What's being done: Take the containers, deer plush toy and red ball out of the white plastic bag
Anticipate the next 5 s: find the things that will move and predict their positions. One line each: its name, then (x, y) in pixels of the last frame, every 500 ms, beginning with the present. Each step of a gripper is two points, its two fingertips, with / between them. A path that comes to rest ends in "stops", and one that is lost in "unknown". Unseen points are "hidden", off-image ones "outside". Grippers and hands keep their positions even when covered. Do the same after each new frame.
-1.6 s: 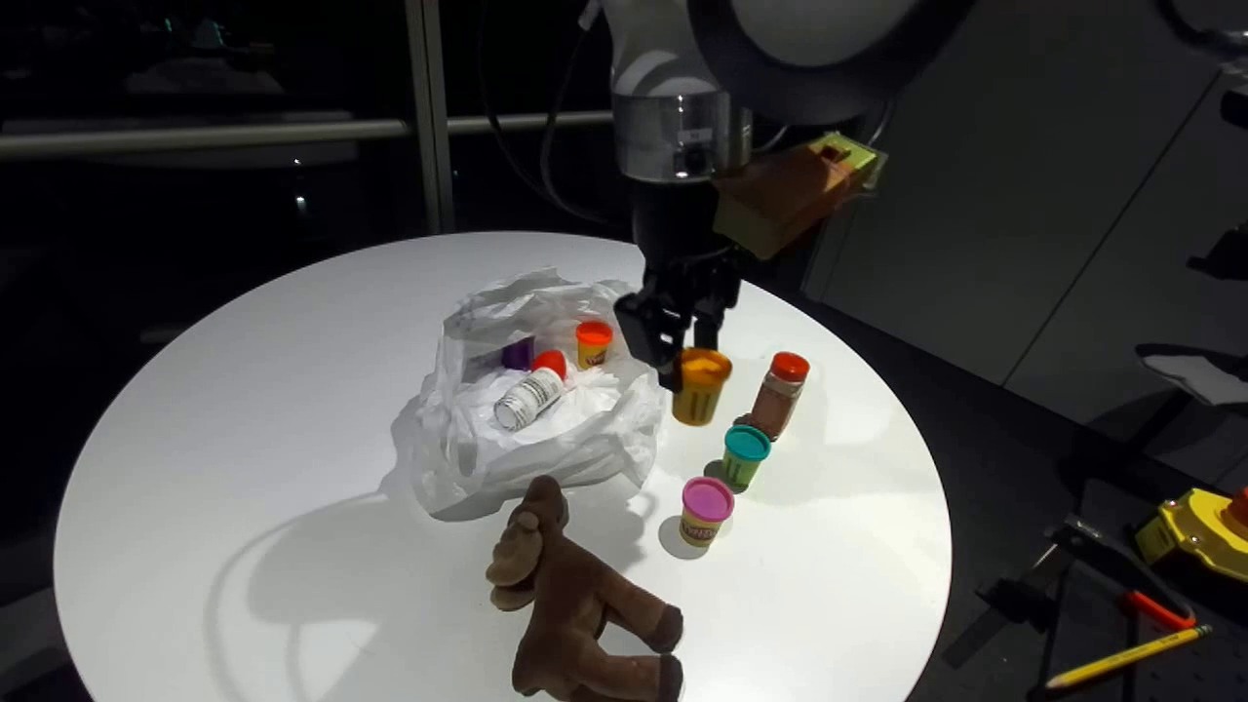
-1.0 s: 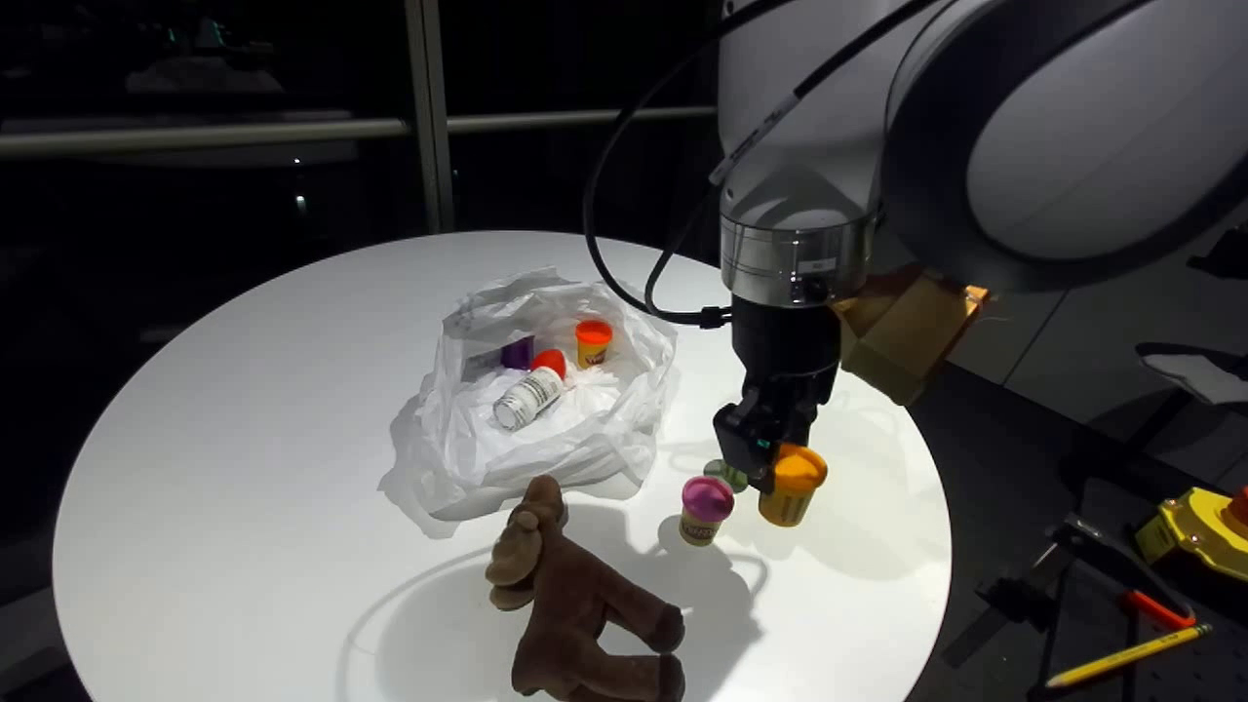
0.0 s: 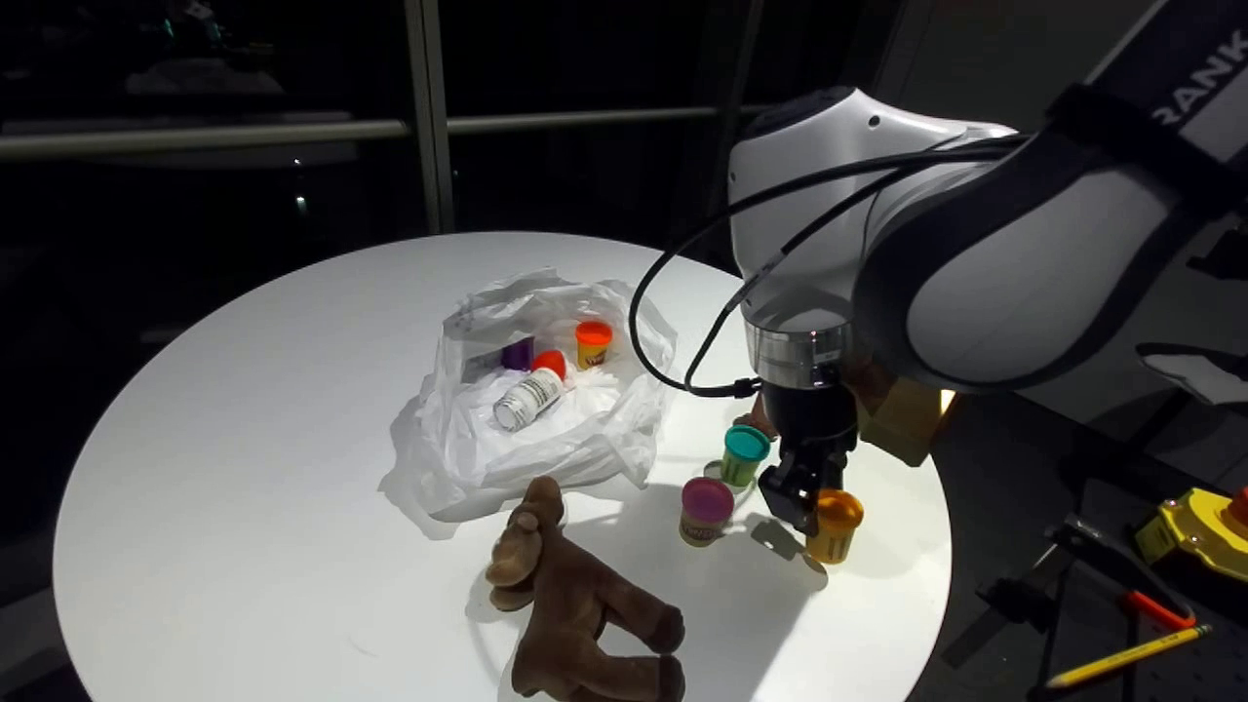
yellow tub with orange lid: (833, 526) (810, 524) (787, 521) stops
gripper: (828, 496)/(807, 530) (800, 490)/(780, 525) (789, 451)/(750, 509) (769, 400)/(717, 458) (679, 342)/(614, 377) (644, 317)/(578, 331) (626, 331)/(558, 333) (638, 364)/(574, 367) (623, 361)/(563, 360) (615, 333)/(556, 331) (614, 355)/(560, 355)

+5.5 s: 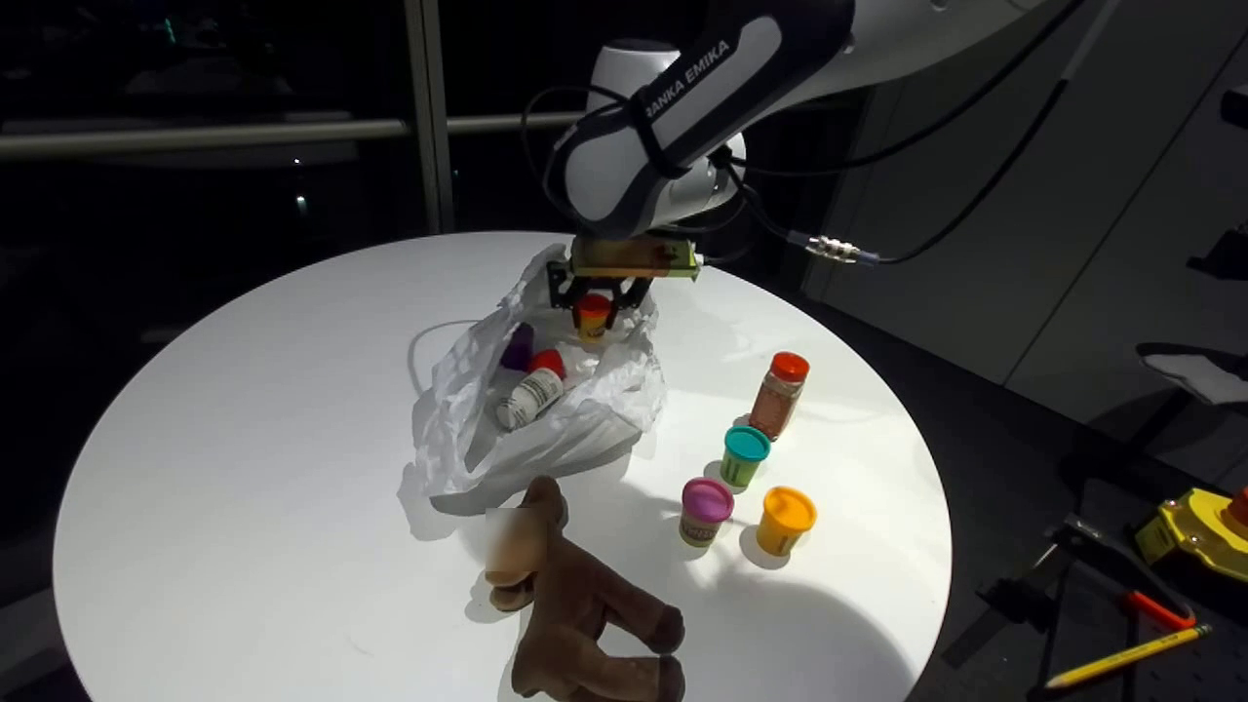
yellow tub with red lid: (593, 318) (591, 269) (653, 262) (712, 287) (751, 321) (740, 346) (736, 354) stops
gripper: (607, 328)/(576, 329) (603, 282)/(569, 281) (657, 273)/(619, 272) (753, 292)/(718, 292) (766, 333)/(734, 334) (755, 358)/(725, 358) (756, 358)/(711, 357) (707, 304)/(644, 302) (640, 317)/(565, 314) (608, 368)/(535, 365) (579, 388)/(509, 382)

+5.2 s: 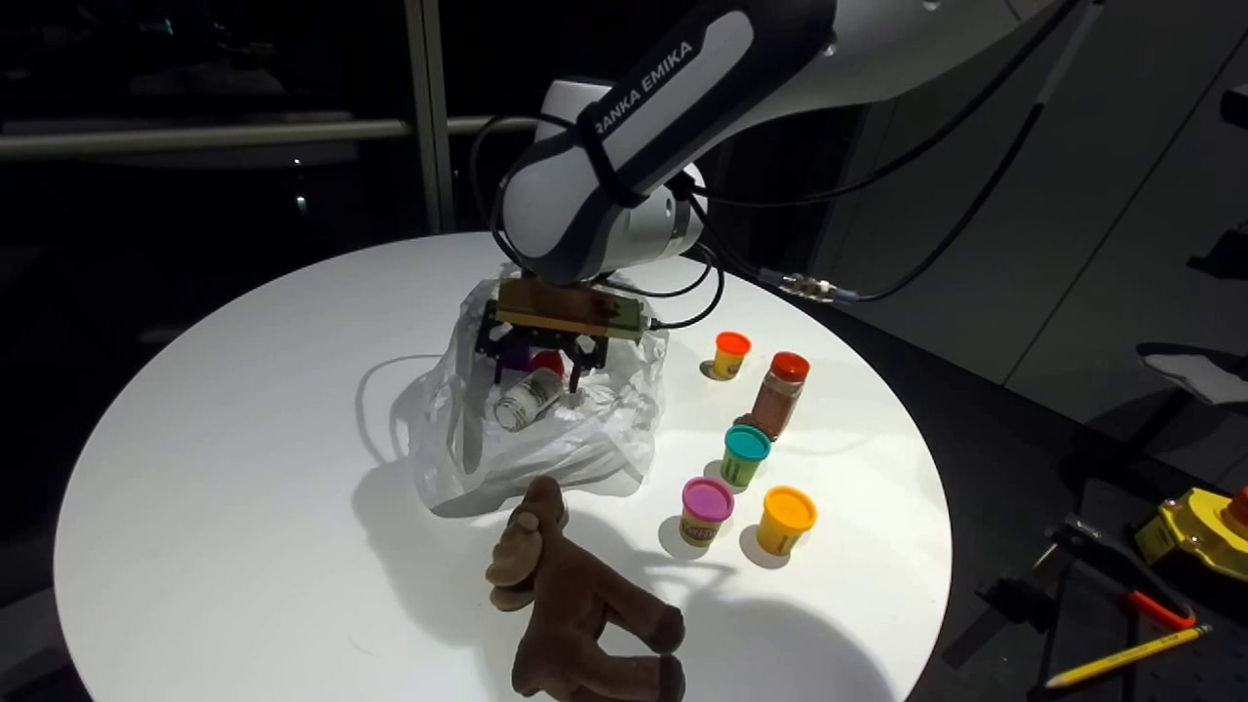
white pill bottle: (527, 398) (517, 393) (514, 353) (533, 320) (632, 353) (752, 429) (793, 566) (787, 629) (727, 607) (667, 585) (656, 576)
gripper: (570, 389)/(501, 382) (548, 389)/(506, 384) (534, 363)/(493, 357) (556, 310)/(512, 304) (643, 324)/(595, 320) (777, 410)/(723, 414) (821, 541)/(765, 561) (795, 610)/(747, 642) (716, 582)/(671, 616) (662, 546)/(620, 582) (640, 512)/(588, 559)

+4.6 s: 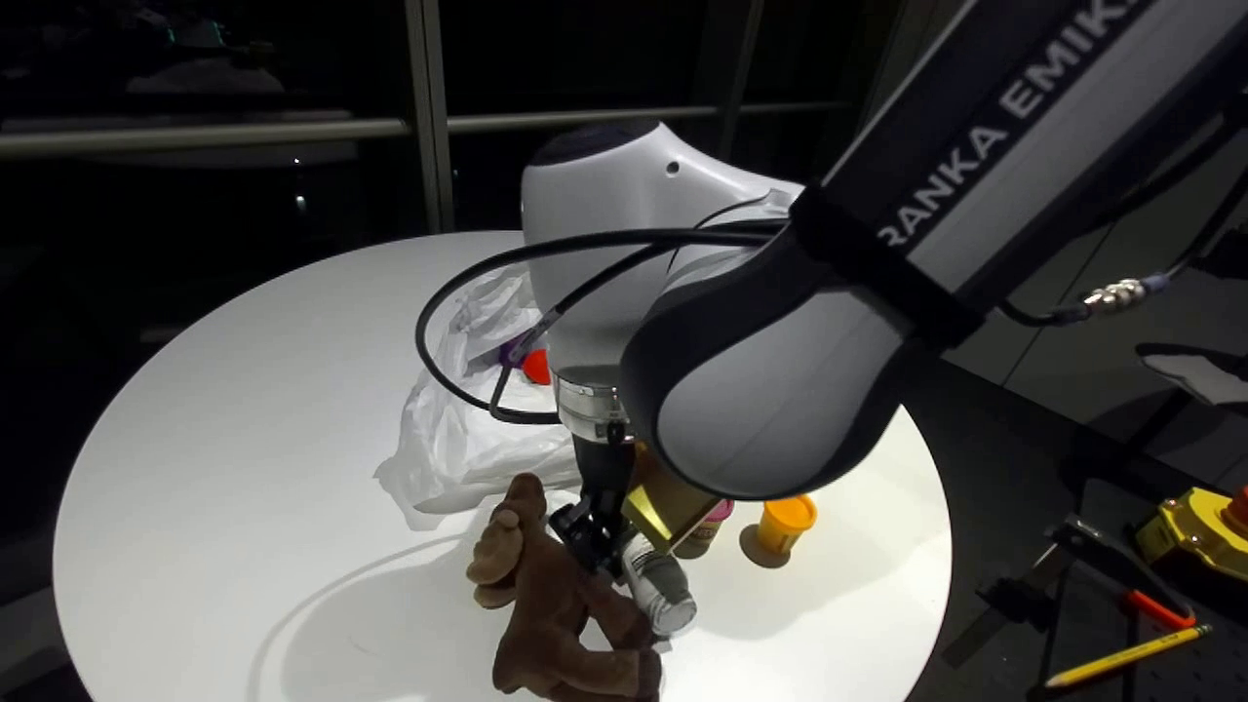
red ball: (540, 367) hidden hidden (540, 367) (540, 367) (540, 367) (540, 367) (540, 367) (534, 362) (538, 343) (559, 314)
gripper: (654, 534)/(615, 570) (639, 503)/(578, 556) (615, 412)/(533, 451) (622, 330)/(546, 346) (608, 339)/(538, 351) (597, 341)/(532, 351) (585, 349)/(523, 359) (567, 363)/(516, 372) (548, 360)/(517, 365) (542, 341)/(508, 346) (570, 313)/(533, 319)

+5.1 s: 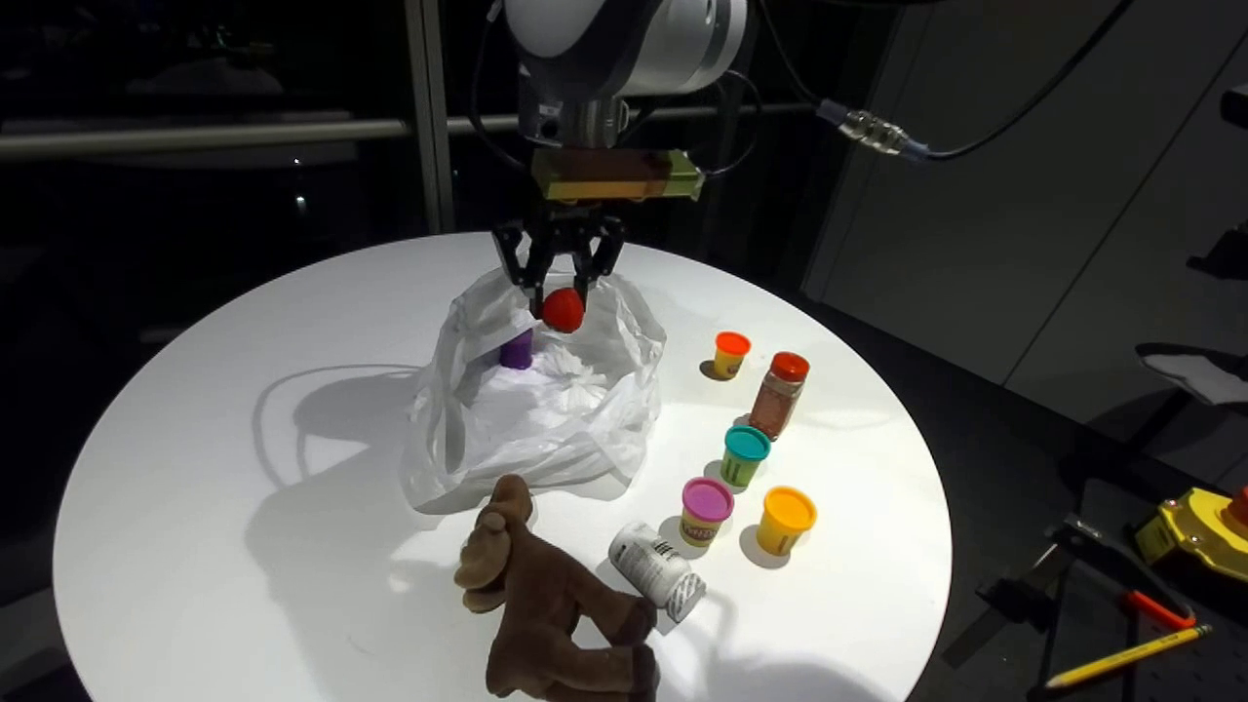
red ball: (562, 310) (640, 284) (751, 287) (798, 289) (765, 305) (743, 343) (721, 381) (709, 405) (707, 411) stops
gripper: (577, 309)/(539, 315) (654, 283)/(614, 284) (776, 295)/(735, 291) (820, 283)/(782, 278) (772, 316)/(736, 313) (757, 362)/(724, 363) (731, 386)/(699, 389) (721, 385)/(670, 390) (682, 308)/(609, 315) (656, 349)/(581, 367) (643, 368)/(583, 394)

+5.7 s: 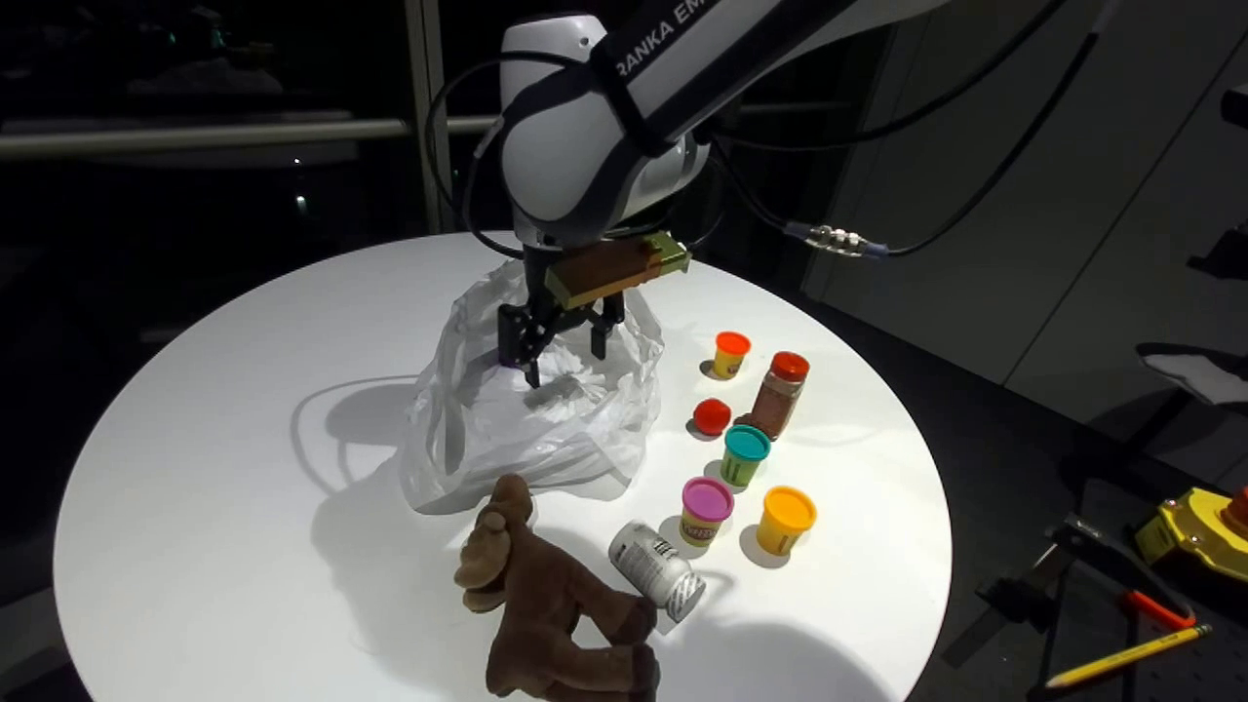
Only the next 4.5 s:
purple container: (515, 347) (515, 347) (515, 347) (515, 347) (515, 345) (508, 345) (497, 343) (474, 329) (532, 298) (579, 273)
gripper: (596, 357)/(536, 384) (574, 353)/(517, 378) (564, 343)/(508, 366) (549, 337)/(493, 358) (537, 338)/(496, 354) (531, 340)/(502, 351) (518, 344)/(485, 355) (493, 329)/(452, 338) (522, 282)/(476, 283) (621, 292)/(576, 286)

